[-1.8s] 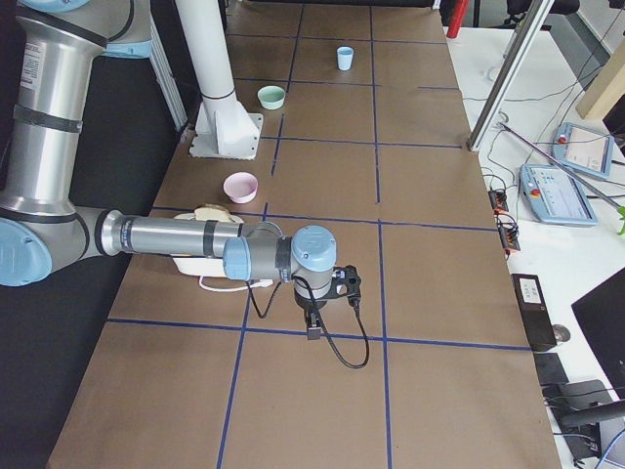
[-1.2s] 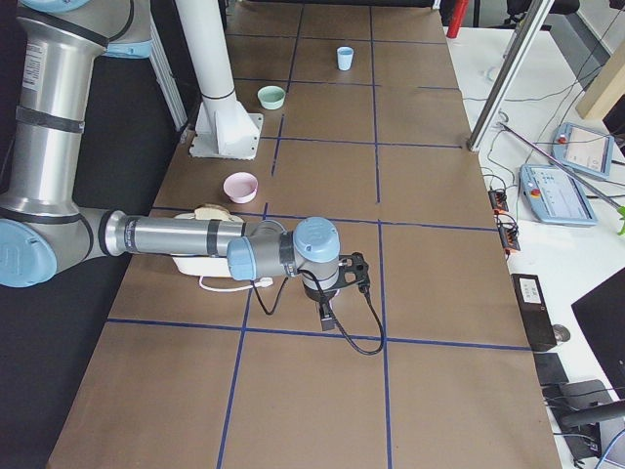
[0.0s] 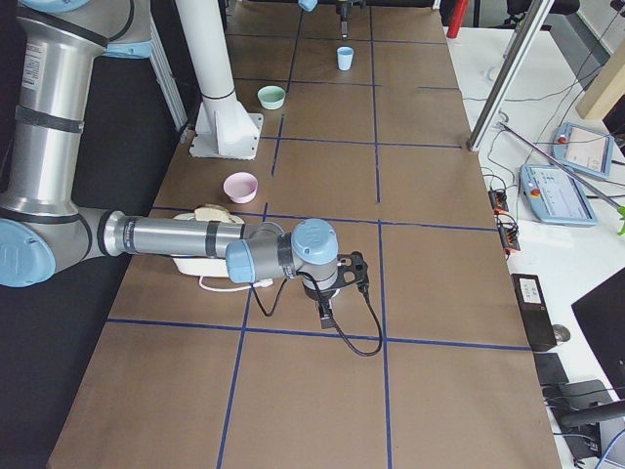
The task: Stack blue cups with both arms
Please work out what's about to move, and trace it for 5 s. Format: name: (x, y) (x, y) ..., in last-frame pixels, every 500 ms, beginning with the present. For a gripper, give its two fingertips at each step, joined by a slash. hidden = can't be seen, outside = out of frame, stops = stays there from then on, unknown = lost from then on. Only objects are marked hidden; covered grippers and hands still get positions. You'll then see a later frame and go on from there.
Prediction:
light blue cup: (345, 59) (344, 59) (344, 59) (344, 59) (345, 78) (347, 99) (347, 117) (343, 123) (338, 130) stops
robot's left gripper: (342, 34)/(342, 42) (344, 40)/(345, 48) (339, 50)/(340, 58) (339, 57)/(339, 59) (348, 63)/(348, 63) (353, 86)/(354, 87) (341, 117)/(341, 117) (331, 128)/(331, 130) (339, 106)/(340, 116) (368, 46)/(364, 56) outside/(358, 1)
robot's right gripper: (320, 288)/(326, 321) (320, 289)/(326, 321) (319, 289)/(326, 322) (319, 288)/(325, 320) (319, 288)/(325, 321) (319, 288)/(325, 321) (319, 288)/(325, 321) (318, 288)/(325, 321) (320, 287)/(326, 319) (326, 277)/(331, 310) (339, 258)/(342, 289)

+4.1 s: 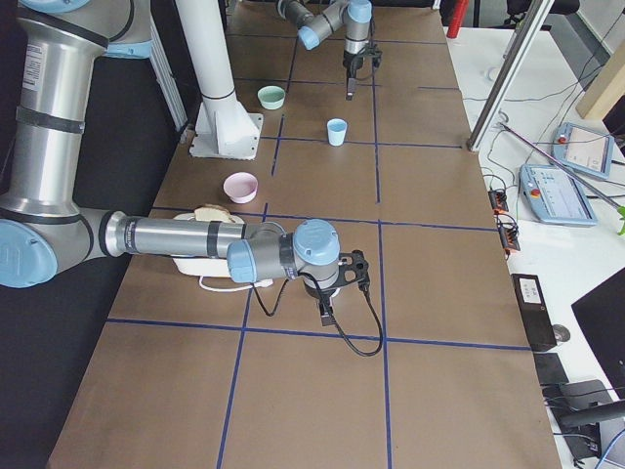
light blue cup: hidden hidden hidden (330, 281) (330, 281) (330, 281) (340, 264) (352, 240) (351, 191) (347, 136) (344, 117)
robot's left gripper: (346, 90)/(347, 101) (373, 27)/(367, 37) outside outside outside outside outside outside outside stops
robot's right gripper: (320, 285)/(327, 318) (331, 271)/(335, 303) (341, 254)/(342, 284) (331, 259)/(331, 289) (337, 273)/(338, 302) (334, 279)/(333, 306) (331, 292)/(331, 298) (348, 258)/(348, 259) (360, 175)/(360, 176) (346, 125)/(346, 125) (336, 120)/(336, 120)

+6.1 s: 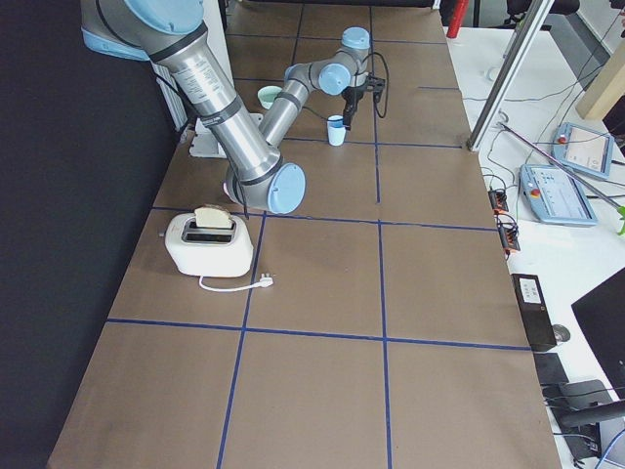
robot's right gripper: (361, 120)/(357, 138) (389, 196)/(395, 221) (350, 289)/(358, 322) (327, 309)/(332, 344) stops

